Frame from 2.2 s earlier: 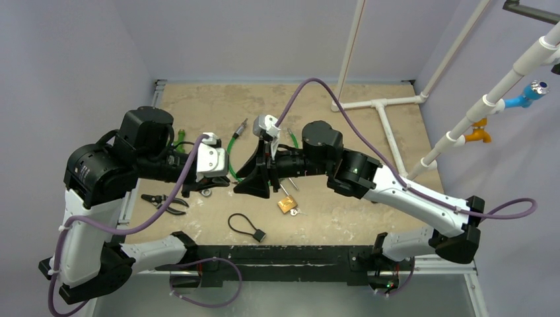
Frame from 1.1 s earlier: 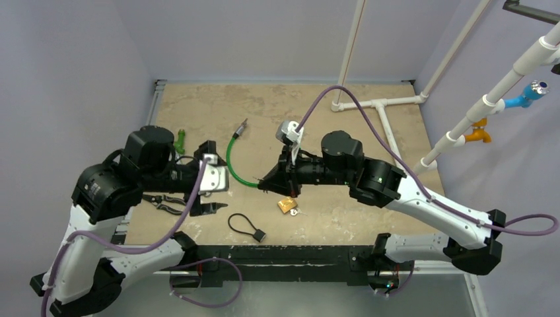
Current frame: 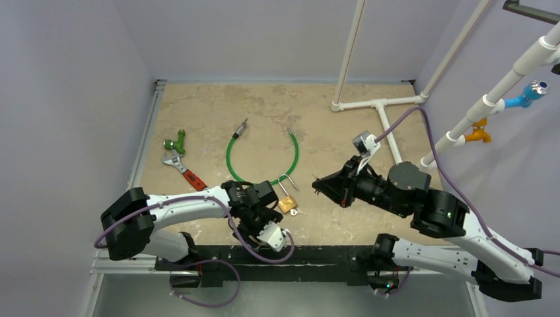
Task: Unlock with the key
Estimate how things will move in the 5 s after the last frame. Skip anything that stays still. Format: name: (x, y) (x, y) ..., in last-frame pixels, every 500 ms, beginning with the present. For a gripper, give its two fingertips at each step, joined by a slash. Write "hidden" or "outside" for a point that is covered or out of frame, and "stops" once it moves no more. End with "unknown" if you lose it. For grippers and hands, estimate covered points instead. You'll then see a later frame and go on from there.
small silver keys: (316, 185) (320, 183) (313, 177) (281, 159) (251, 147) (245, 148) (242, 149) (240, 149) (237, 148) stops
black cable-loop padlock: hidden hidden hidden hidden (185, 142) (193, 138) (202, 133) (203, 129) stops
robot's left gripper: (265, 223)/(250, 242) (262, 227)/(251, 245) (259, 232)/(257, 237) (251, 149)/(250, 159) (201, 144)/(203, 154) (201, 138)/(203, 149) (219, 134)/(221, 144) (220, 128)/(222, 137) stops
robot's right gripper: (313, 182)/(314, 181) (316, 180)/(317, 179) (318, 177)/(319, 176) (300, 156)/(301, 155) (248, 144)/(248, 142) (245, 147)/(246, 145) (241, 149)/(242, 147) (238, 151)/(239, 150) (237, 148)/(237, 147) stops

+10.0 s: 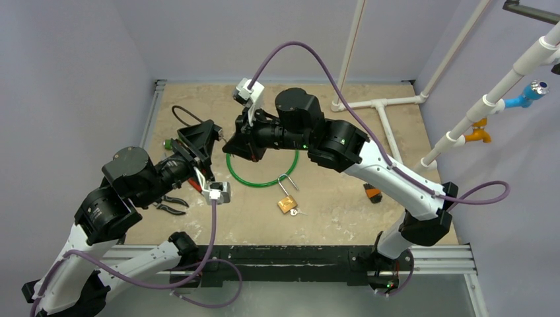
small silver keys: (226, 145) (226, 146) (226, 146) (228, 148) (230, 151) (232, 154) (234, 156) (234, 158) (234, 158) (236, 161) (239, 163)
black cable-loop padlock: (196, 123) (195, 123) (196, 123) (197, 123) (199, 124) (201, 125) (203, 126) (203, 126) (202, 126) (205, 128) (209, 130)
robot's left gripper: (215, 123)/(216, 132) (215, 126)/(215, 133) (215, 125)/(215, 133) (214, 125)/(215, 133) (216, 127)/(215, 134) (220, 131)/(219, 137) (223, 134)/(222, 140) (224, 134)/(223, 140) (225, 133)/(223, 139) (228, 136)/(227, 142) (232, 142)/(230, 147)
robot's right gripper: (224, 147)/(225, 146) (225, 147)/(226, 146) (224, 148)/(225, 147) (222, 148)/(223, 147) (222, 150)/(223, 148) (226, 154)/(227, 152) (230, 156)/(230, 154) (229, 158)/(230, 157) (228, 156)/(229, 155) (230, 159)/(230, 158) (233, 163)/(233, 161)

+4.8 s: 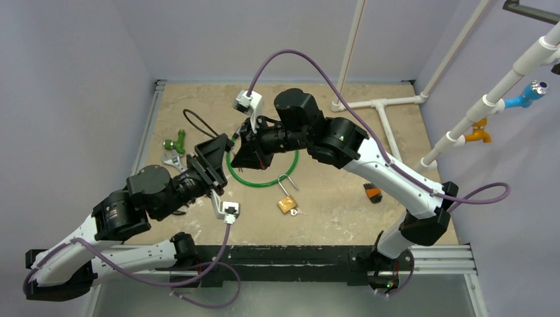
small silver keys: (238, 163) (241, 164) (242, 164) (247, 170) (259, 186) (266, 195) (267, 195) hidden hidden (263, 194) (266, 199)
black cable-loop padlock: (207, 130) (210, 130) (214, 132) (216, 141) (222, 160) (217, 175) (203, 189) (203, 198) (207, 205) (219, 217) (225, 222)
robot's left gripper: (231, 140)/(229, 145) (233, 142)/(232, 148) (236, 142)/(235, 148) (238, 146)/(236, 151) (247, 160)/(244, 165) (244, 162)/(242, 171) (226, 194)/(227, 203) (234, 206)/(234, 214) (238, 208)/(239, 217) (240, 199)/(242, 222) (238, 177)/(244, 201)
robot's right gripper: (232, 161)/(233, 160) (235, 163)/(236, 162) (237, 165)/(237, 163) (235, 164)/(237, 159) (233, 153)/(242, 133) (256, 145)/(267, 130) (270, 184)/(278, 177) (261, 195)/(269, 189) (262, 192)/(268, 187) (264, 193)/(268, 189) (267, 194)/(268, 194)

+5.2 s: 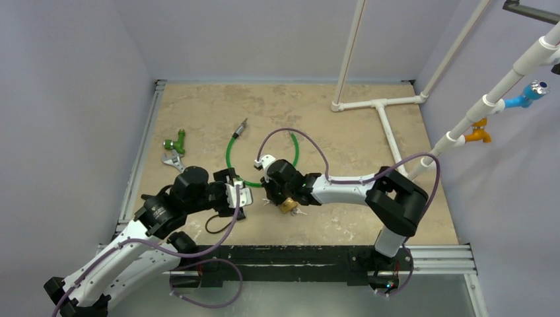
small silver keys: (268, 201) (267, 201) (267, 201) (267, 201) (265, 196) (262, 189) (260, 184) (258, 181) stops
robot's left gripper: (239, 177)/(244, 201) (242, 182)/(248, 202) (242, 175)/(248, 197) (242, 177)/(248, 199) (244, 182)/(248, 204) (252, 181)/(256, 200) (257, 179)/(259, 187) (255, 181)/(257, 195) (256, 177)/(259, 192) (256, 189)/(257, 192) (250, 174)/(255, 196)
robot's right gripper: (268, 197)/(268, 196) (262, 188)/(268, 183) (269, 200)/(274, 196) (271, 198)/(272, 197) (268, 197)/(269, 196) (261, 185)/(262, 185) (257, 176)/(258, 175) stops

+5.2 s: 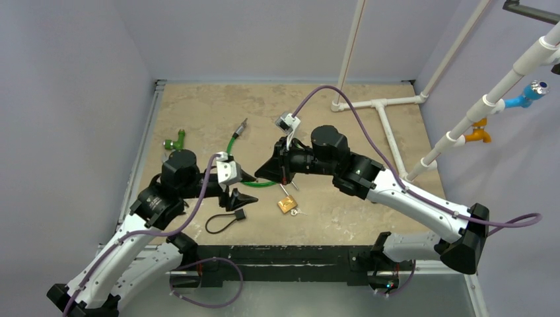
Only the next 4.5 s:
small silver keys: (256, 180) (256, 180) (256, 181) (256, 182) (255, 184) (254, 186) (253, 191) stops
robot's left gripper: (255, 180)/(258, 198) (256, 191)/(256, 192) (253, 176)/(258, 195) (257, 185)/(257, 187) (254, 187)/(254, 189) (248, 188)/(248, 189) stops
robot's right gripper: (256, 173)/(256, 172) (255, 173)/(256, 173) (256, 174)/(256, 173) (254, 174)/(255, 173) (255, 175)/(256, 175) (260, 180)/(261, 178) (259, 179)/(265, 167) (252, 185)/(254, 178) stops

